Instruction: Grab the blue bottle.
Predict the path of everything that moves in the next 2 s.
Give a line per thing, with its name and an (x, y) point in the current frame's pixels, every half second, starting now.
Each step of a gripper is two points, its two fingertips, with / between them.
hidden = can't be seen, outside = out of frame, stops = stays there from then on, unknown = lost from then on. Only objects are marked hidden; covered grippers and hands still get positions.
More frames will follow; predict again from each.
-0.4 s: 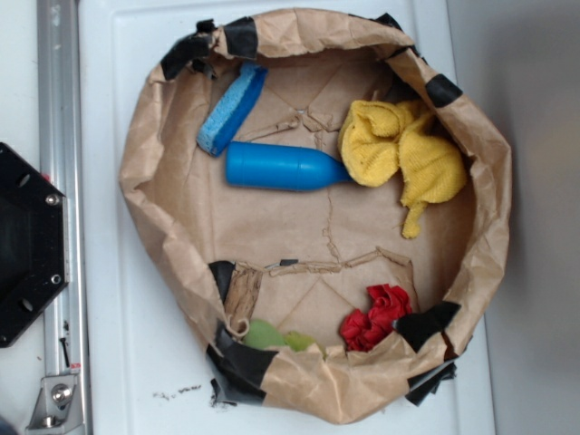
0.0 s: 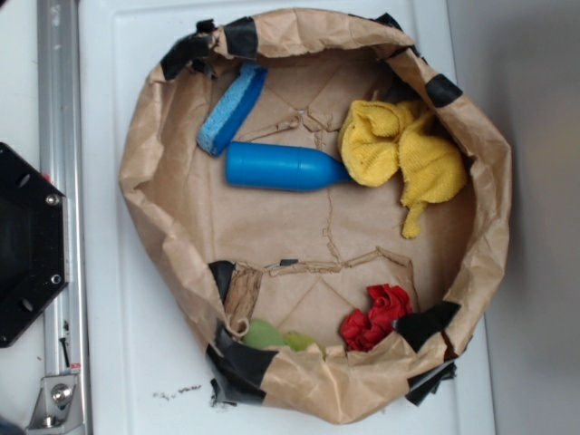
blue plastic bottle: (292, 168) (292, 168) (292, 169) (288, 156) (286, 148)
robot's right gripper: outside (197, 103)/(200, 214) (298, 114)/(290, 197) (308, 115)/(302, 177) (306, 62)/(298, 147)

